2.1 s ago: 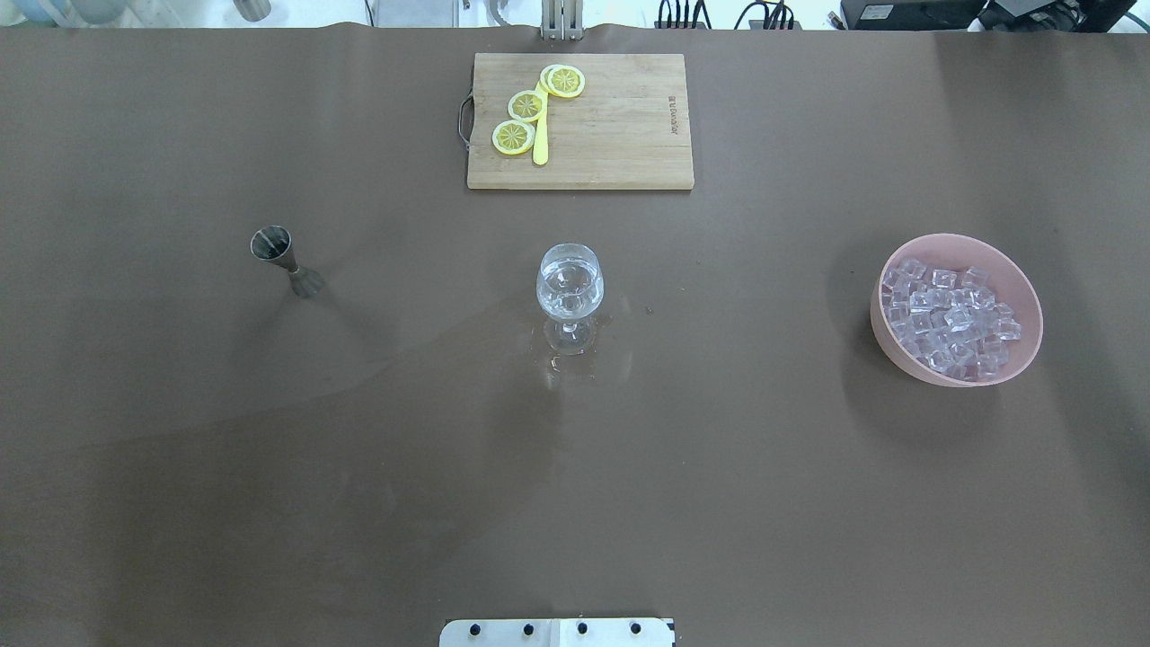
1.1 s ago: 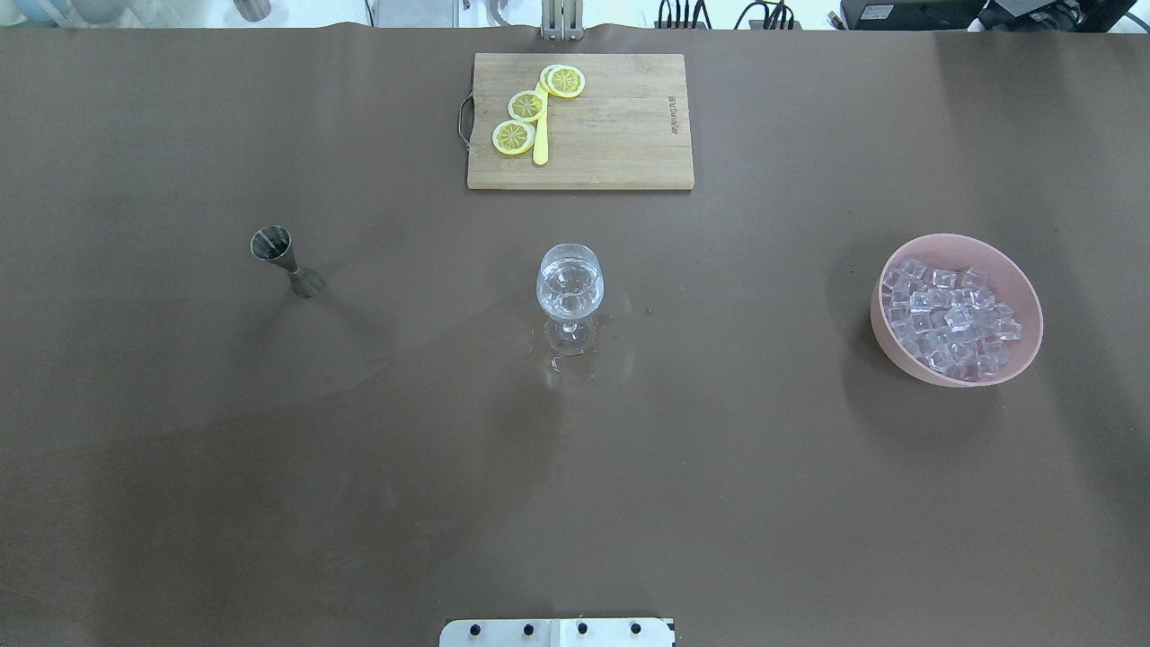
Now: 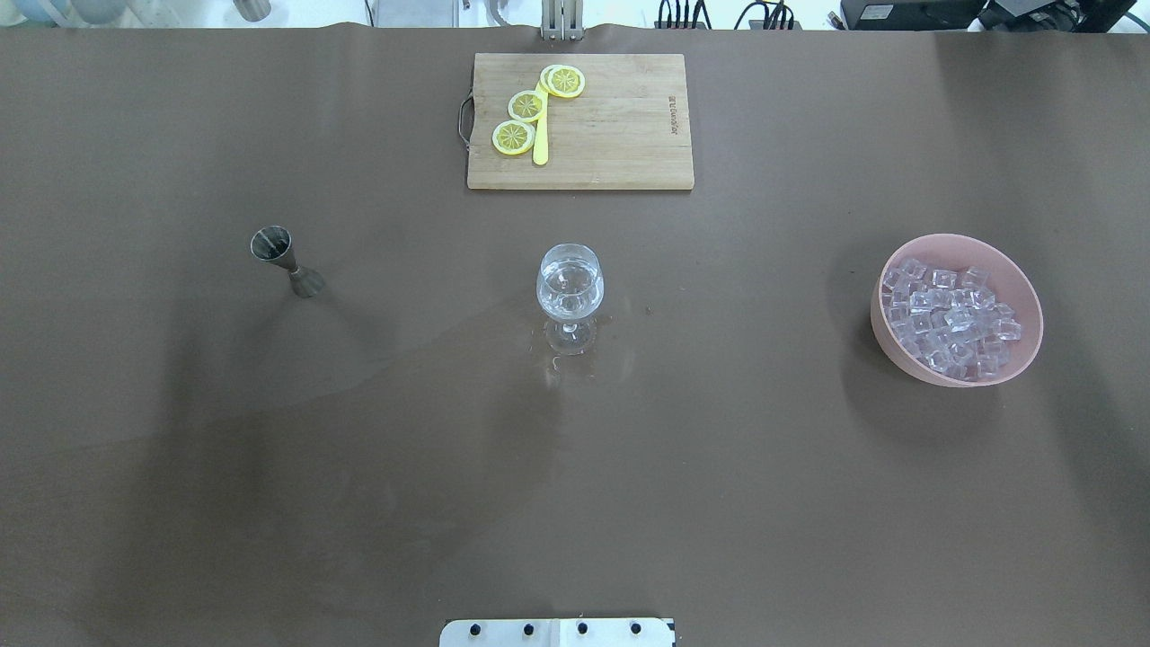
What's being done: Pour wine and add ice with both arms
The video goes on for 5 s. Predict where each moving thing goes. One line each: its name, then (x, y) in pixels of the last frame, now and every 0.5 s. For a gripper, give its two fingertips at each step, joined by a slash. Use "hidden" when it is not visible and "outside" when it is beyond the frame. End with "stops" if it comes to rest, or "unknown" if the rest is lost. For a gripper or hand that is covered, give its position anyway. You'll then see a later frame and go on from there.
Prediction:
steel jigger: (286, 261) (286, 261) (286, 261) (286, 261) (286, 261) (286, 261) (286, 261) (286, 261) (286, 260) (301, 252) (316, 223)
robot's left gripper: outside (57, 188)/(105, 208) (151, 235)/(199, 259) (185, 259)/(233, 285) (242, 260)/(288, 285) (240, 254)/(286, 275) (258, 260)/(309, 281) (271, 262)/(321, 283) (279, 262)/(326, 281) (308, 256)/(321, 262) (324, 224)/(337, 228)

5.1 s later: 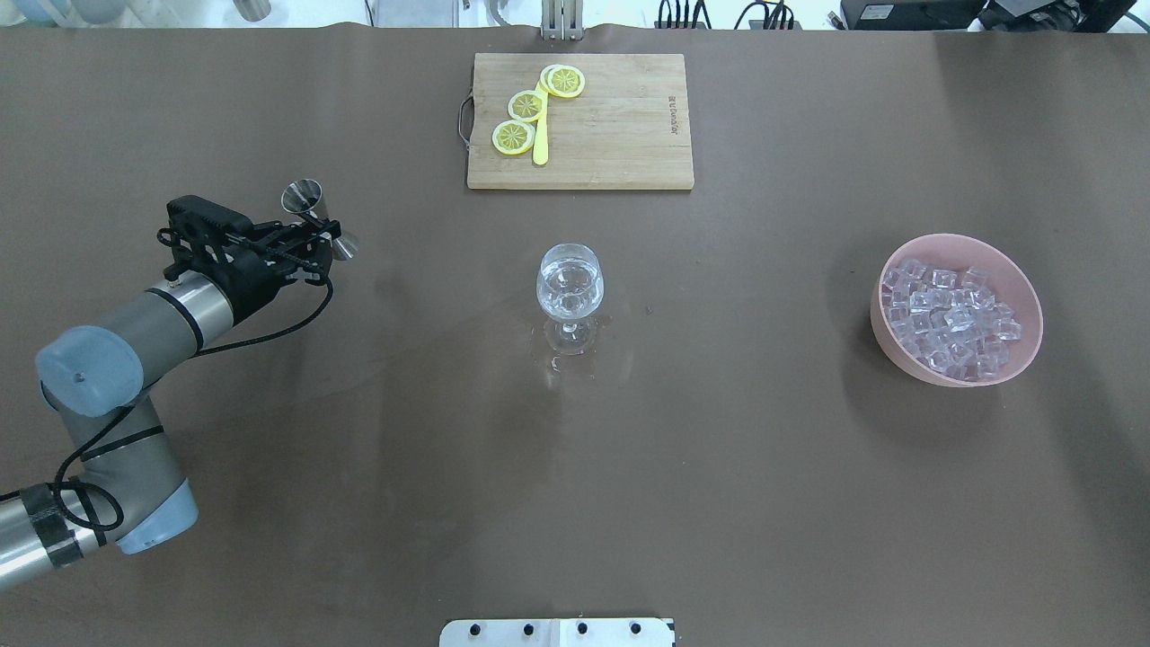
steel jigger: (318, 217) (341, 201) (379, 201) (405, 200) (432, 198) (481, 201) (509, 209) (524, 214) (536, 215) (539, 202) (531, 191)
robot's left gripper: (327, 221)/(340, 226) (346, 202)/(359, 210) (384, 203)/(396, 213) (404, 204)/(416, 215) (432, 200)/(444, 212) (478, 203)/(488, 218) (498, 194)/(506, 211) (518, 211)/(525, 228) (526, 200)/(530, 217) (531, 182)/(533, 199) (525, 167)/(525, 183)

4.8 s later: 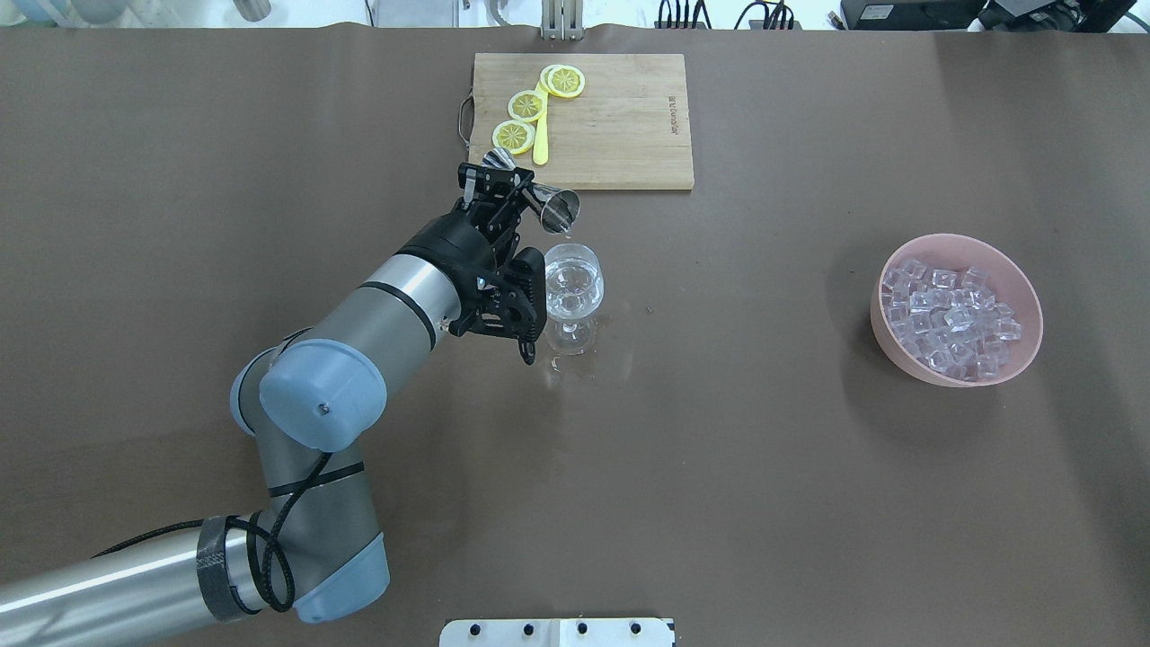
steel jigger: (534, 194) (528, 186) (524, 181) (524, 176) (521, 171) (476, 169) (375, 162) (221, 149) (113, 143) (111, 154) (109, 165)
robot's left gripper: (529, 172)/(530, 189) (523, 164)/(522, 181) (520, 160)/(518, 176) (521, 157)/(517, 172) (530, 150)/(525, 165) (501, 153)/(506, 170) (356, 132)/(371, 145) (197, 145)/(214, 150) (108, 158)/(124, 159) (112, 161)/(127, 160) (107, 167)/(121, 167)

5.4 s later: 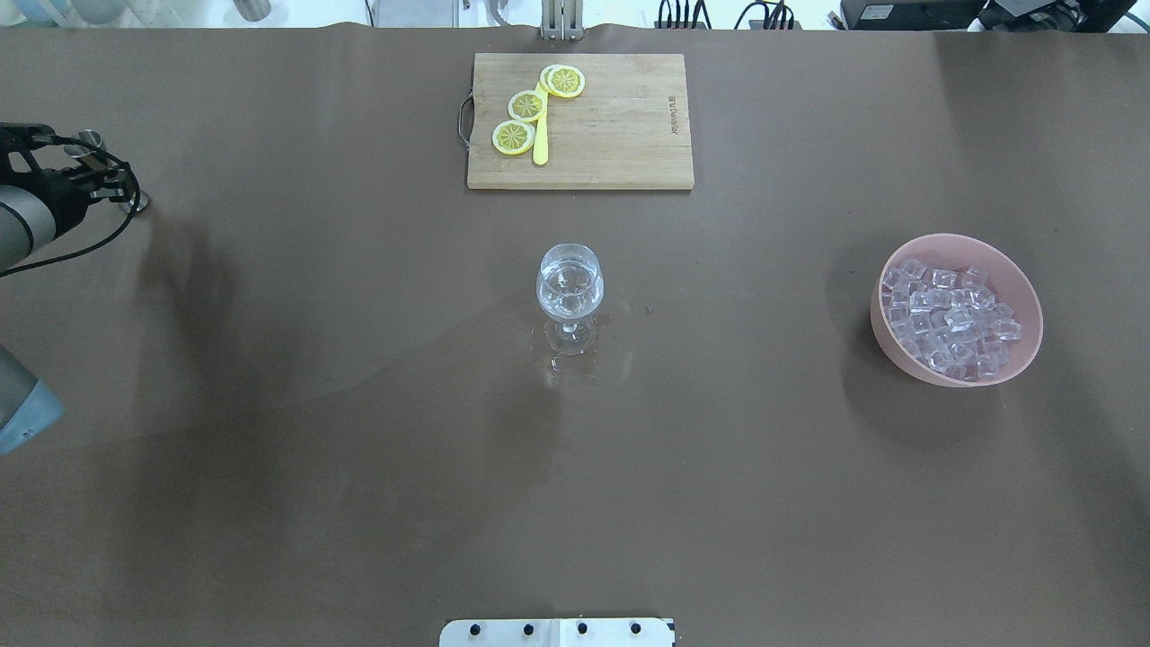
clear ice cube: (958, 320) (958, 320) (958, 320) (958, 320) (958, 320) (958, 320) (958, 320) (957, 320) (953, 321) (927, 291) (738, 263)
robot's left gripper: (102, 168)/(124, 168) (58, 186)/(124, 189) (23, 236)/(86, 241) outside outside outside outside stops
robot's right gripper: outside outside outside (1102, 193)/outside (987, 256)/(1056, 241) (947, 300)/(1010, 286) (936, 315)/(992, 302) (934, 325)/(983, 313) (935, 319)/(953, 315) (914, 292)/(930, 289) (718, 258)/(736, 259)

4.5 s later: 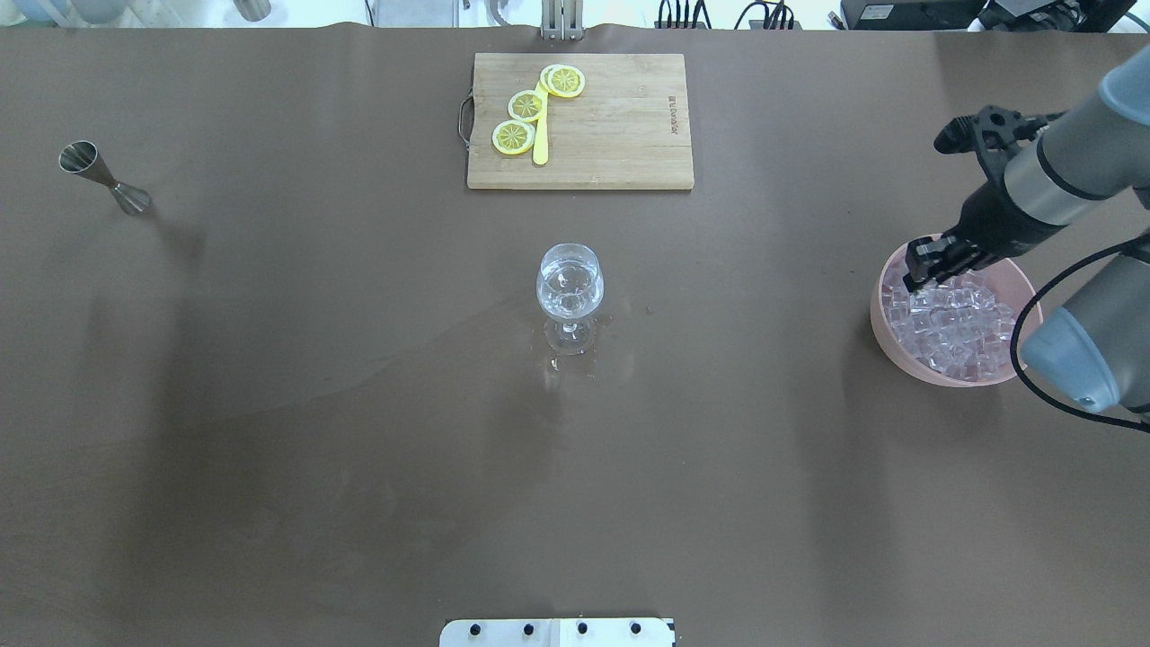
clear ice cube: (925, 289) (729, 263) (601, 265) (585, 276) (571, 286) stops
robot's right gripper: (905, 287)/(921, 284) (702, 258)/(720, 259) (589, 262)/(609, 265) (567, 256)/(587, 259) (556, 248)/(596, 254) (588, 214)/(669, 228) (806, 179)/(882, 181) (1091, 159)/outside outside outside outside

